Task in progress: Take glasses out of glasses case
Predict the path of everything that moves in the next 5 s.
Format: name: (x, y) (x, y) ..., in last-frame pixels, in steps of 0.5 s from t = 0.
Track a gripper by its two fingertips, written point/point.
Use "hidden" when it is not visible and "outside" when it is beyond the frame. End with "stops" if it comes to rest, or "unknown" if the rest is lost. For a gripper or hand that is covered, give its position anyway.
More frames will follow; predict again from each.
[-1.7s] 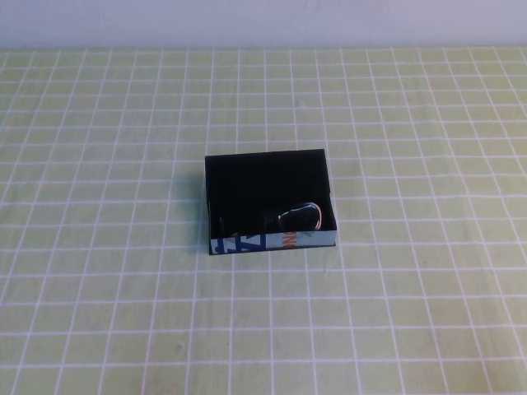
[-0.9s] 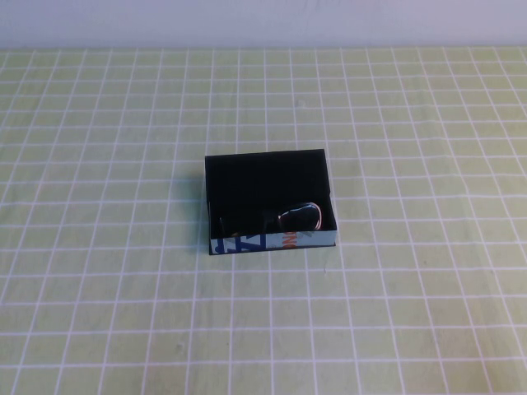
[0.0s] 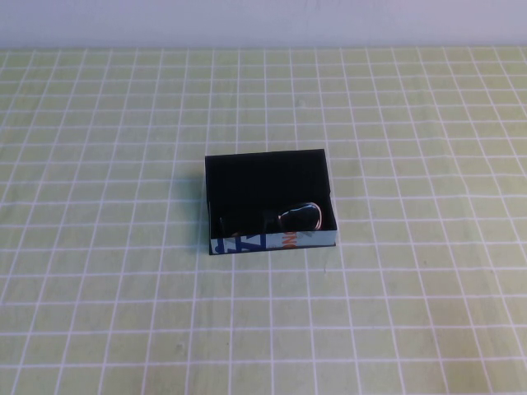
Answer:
robot's right gripper: outside outside outside (464, 321)/(464, 321) (313, 266)/(313, 266) (270, 213)/(270, 208) (270, 225)/(269, 203) (265, 221)/(264, 203) (265, 225)/(264, 207) (268, 223)/(266, 206) (267, 217)/(265, 200)

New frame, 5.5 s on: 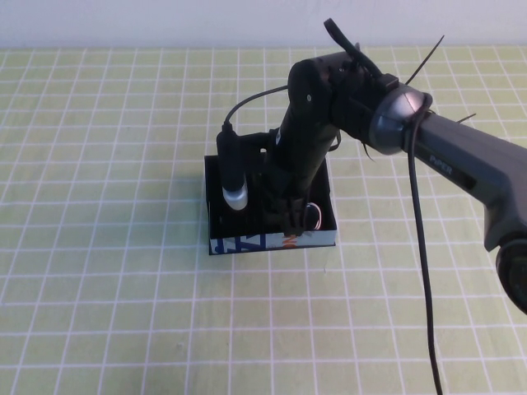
black-framed glasses: (271, 221) (271, 221) (271, 221) (272, 222) (276, 220) (295, 187) (394, 174) (462, 222) (448, 234) (437, 239) (431, 244)
robot's right gripper: (265, 223)/(263, 205) (265, 225)/(263, 208) (265, 227)/(264, 210) (270, 231)/(269, 215) (272, 227)/(271, 221) (275, 193)/(276, 188) (379, 163)/(383, 159) (465, 218)/(471, 217) (433, 235)/(438, 235) (423, 236)/(435, 237) (434, 224)/(456, 225)

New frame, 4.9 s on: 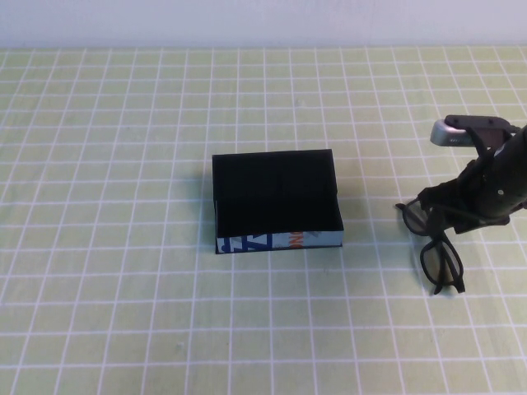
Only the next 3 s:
robot's right gripper: (426, 230)/(448, 231) (511, 221)/(513, 221) outside outside outside outside outside

